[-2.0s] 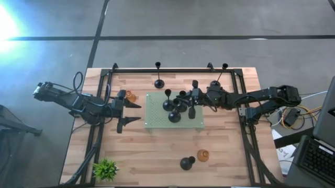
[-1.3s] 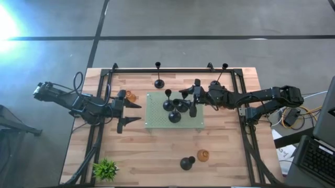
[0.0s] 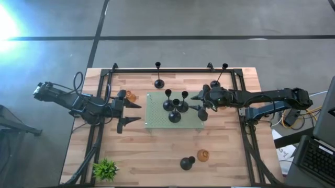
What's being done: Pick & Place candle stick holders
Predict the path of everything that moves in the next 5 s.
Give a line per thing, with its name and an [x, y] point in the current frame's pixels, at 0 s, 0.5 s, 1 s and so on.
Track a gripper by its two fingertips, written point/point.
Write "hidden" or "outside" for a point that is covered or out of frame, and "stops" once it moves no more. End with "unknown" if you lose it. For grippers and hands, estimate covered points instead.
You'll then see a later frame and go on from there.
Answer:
robot's left gripper: [141, 106]/[140, 117] [141, 106]/[140, 117] [141, 106]/[140, 116] [141, 106]/[140, 117] [141, 105]/[141, 116] [135, 93]/[138, 102] [126, 88]/[132, 96] [121, 85]/[128, 90] stops
robot's right gripper: [189, 106]/[191, 99] [190, 104]/[190, 104] [189, 107]/[189, 107] [190, 103]/[190, 103] [204, 96]/[204, 96] [214, 94]/[214, 94] [216, 93]/[216, 93] [220, 89]/[220, 88] [219, 91]/[219, 91] [224, 100]/[224, 100] [224, 104]/[224, 104]

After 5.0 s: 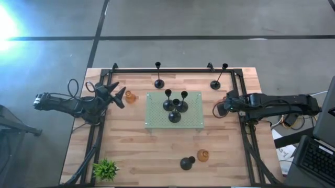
amber glass candle holder: [223, 103] [223, 103] [223, 103] [223, 103] [222, 103] [222, 102] [219, 102] [216, 101] [215, 98] [210, 91] [194, 75]
robot's right gripper: [224, 104]/[224, 104] [224, 109]/[224, 109] [226, 114]/[226, 114] [224, 109]/[225, 108] [222, 106]/[228, 104] [221, 105]/[230, 103] [217, 103]/[225, 102] [214, 99]/[220, 99] [213, 97]/[219, 97] [216, 95]/[216, 95] [216, 95]/[216, 95]

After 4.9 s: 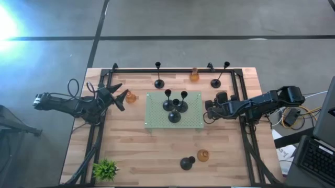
robot's right gripper: [216, 95]/[216, 95] [216, 97]/[216, 97] [214, 92]/[214, 92] [210, 90]/[210, 90] [206, 85]/[206, 85] [200, 85]/[200, 85] [213, 86]/[213, 86] [220, 81]/[222, 80] [219, 76]/[224, 74] [216, 70]/[221, 68] [220, 68]/[220, 68]

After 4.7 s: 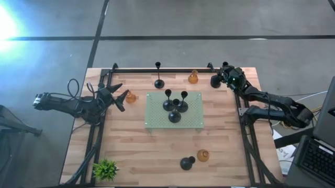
black metal candlestick holder: [219, 76] [228, 81] [233, 88] [225, 105] [215, 119] [202, 134] [187, 142] [175, 144] stops
robot's left gripper: [124, 85]/[130, 91] [124, 85]/[130, 92] [132, 96]/[133, 105] [133, 102]/[132, 111] [133, 105]/[131, 114] [133, 110]/[130, 120] [131, 113]/[126, 124] [143, 120]/[139, 131] [158, 133]/[153, 144] [169, 137]/[163, 149] [176, 136]/[170, 147]
robot's right gripper: [216, 69]/[219, 68] [226, 68]/[226, 68] [233, 80]/[233, 80] [224, 97]/[224, 97] [212, 118]/[212, 118] [199, 134]/[199, 134] [182, 146]/[182, 146] [170, 142]/[170, 142] [168, 139]/[168, 138] [168, 139]/[168, 138] [169, 142]/[169, 142]

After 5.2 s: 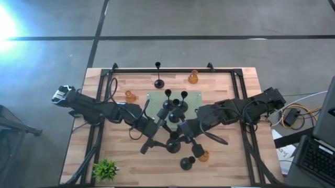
black metal candlestick holder: [174, 143] [174, 143] [176, 142] [176, 140] [159, 131] [141, 121] [130, 118] [130, 118] [127, 124] [124, 132] [122, 135]
robot's left gripper: [176, 136]/[170, 147] [176, 137]/[174, 142] [175, 139]/[175, 140] [174, 139]/[174, 140] [167, 134]/[166, 134] [140, 116]/[140, 117] [129, 114]/[129, 114] [128, 113]/[128, 113] [128, 115]/[128, 115] [123, 129]/[123, 129] [121, 134]/[120, 134]
robot's right gripper: [169, 142]/[169, 142] [169, 142]/[169, 142] [169, 142]/[169, 142] [171, 143]/[170, 139] [181, 138]/[179, 130] [188, 124]/[188, 116] [197, 111]/[198, 106] [206, 100]/[208, 97] [209, 97]/[211, 94] [210, 95]/[212, 93] [210, 94]/[211, 92]

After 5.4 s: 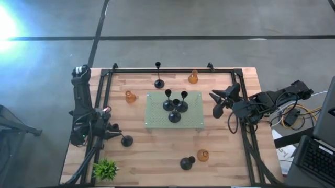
robot's left gripper: [121, 133]/[120, 136] [121, 133]/[119, 138] [119, 138]/[117, 144] [119, 124]/[119, 130] [119, 120]/[119, 126] [114, 109]/[114, 116] [114, 94]/[118, 100] [119, 99]/[121, 104] [129, 110]/[129, 116] [135, 101]/[135, 107] [132, 101]/[132, 106]
robot's right gripper: [210, 94]/[212, 91] [209, 94]/[212, 91] [209, 94]/[212, 91] [209, 94]/[212, 91] [209, 94]/[212, 91] [209, 94]/[211, 92] [207, 90]/[210, 88] [208, 82]/[210, 80] [206, 85]/[209, 82] [208, 83]/[211, 80] [209, 81]/[212, 78]

